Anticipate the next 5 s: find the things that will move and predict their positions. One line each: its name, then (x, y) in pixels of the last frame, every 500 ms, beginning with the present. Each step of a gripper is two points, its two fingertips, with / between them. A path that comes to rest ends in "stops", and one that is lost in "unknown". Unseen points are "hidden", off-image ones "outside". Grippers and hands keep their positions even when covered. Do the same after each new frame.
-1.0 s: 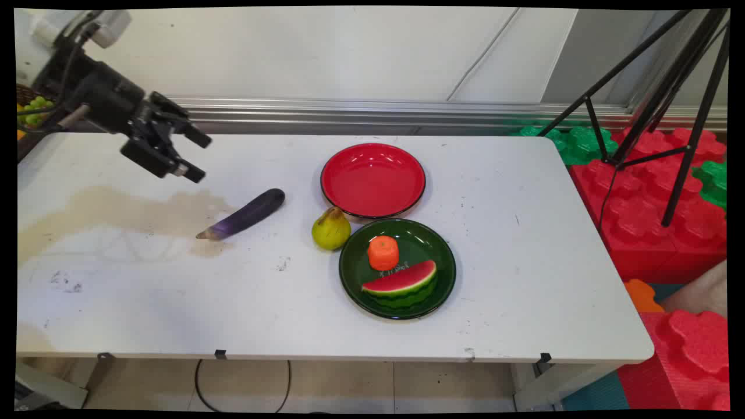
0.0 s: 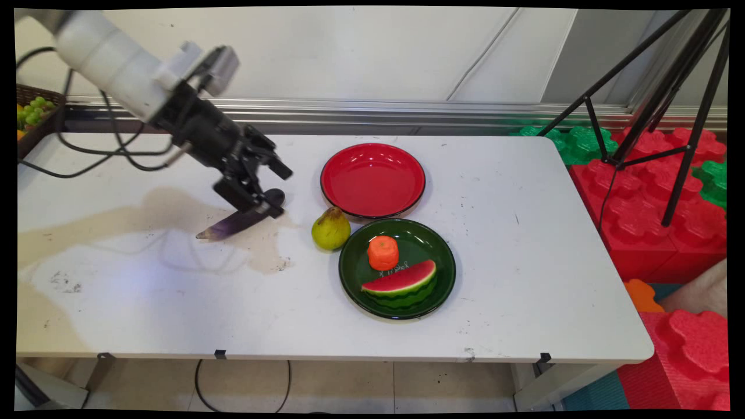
orange toy pepper: (383, 253) (383, 253) (383, 253) (383, 253) (383, 253) (385, 253) (384, 252) (382, 241) (372, 222) (347, 204) (303, 202)
black robot gripper: (279, 214)/(289, 175) (320, 235)/(329, 196) (353, 251)/(357, 214) (369, 265)/(370, 226) (380, 269)/(382, 233) (385, 264)/(386, 238) (385, 262)/(385, 238) (383, 251)/(383, 226) (374, 233)/(374, 208) (348, 218)/(348, 191) (304, 215)/(304, 187)

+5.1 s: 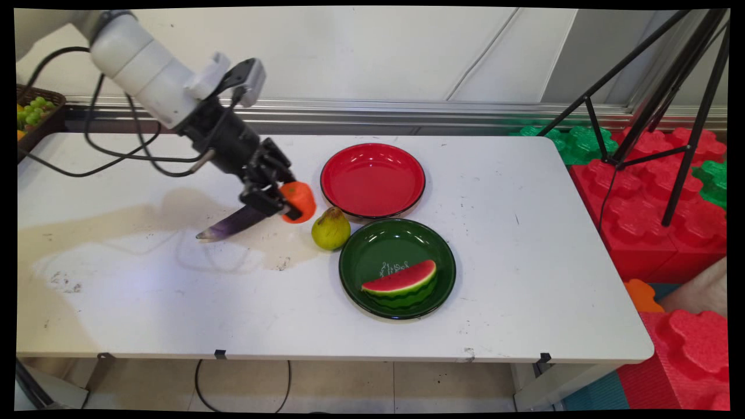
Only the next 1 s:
orange toy pepper: (297, 203) (268, 214) (249, 232)
black robot gripper: (297, 215)/(297, 187) (267, 227)/(268, 199) (250, 244)/(251, 216)

